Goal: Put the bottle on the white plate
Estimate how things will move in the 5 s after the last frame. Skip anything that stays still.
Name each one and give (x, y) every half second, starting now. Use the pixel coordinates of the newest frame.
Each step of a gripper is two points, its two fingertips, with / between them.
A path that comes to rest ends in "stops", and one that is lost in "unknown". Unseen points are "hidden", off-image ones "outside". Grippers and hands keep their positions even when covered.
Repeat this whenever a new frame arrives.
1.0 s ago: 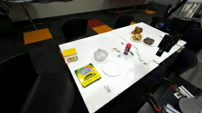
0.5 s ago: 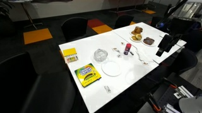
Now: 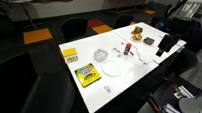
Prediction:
black robot gripper: (158, 56)/(167, 51) (158, 56)/(167, 51) (158, 56)/(167, 51) (157, 54)/(166, 50) (155, 53)/(165, 49) (151, 50)/(160, 47) (145, 51)/(154, 48) (142, 46)/(150, 45) (139, 45)/(148, 44) (137, 44)/(145, 43) (134, 44)/(142, 41)

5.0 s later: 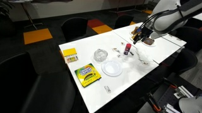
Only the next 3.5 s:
bottle with red cap: (127, 49) (127, 49) (127, 49) (127, 49) (127, 49) (122, 50) (117, 54) (114, 60)
black robot gripper: (134, 44)/(142, 41) (129, 44)/(137, 43) (126, 46)/(133, 44) (125, 47)/(131, 45) (125, 46)/(130, 45) (120, 47)/(125, 46) (114, 51)/(120, 50) (111, 57)/(117, 55)

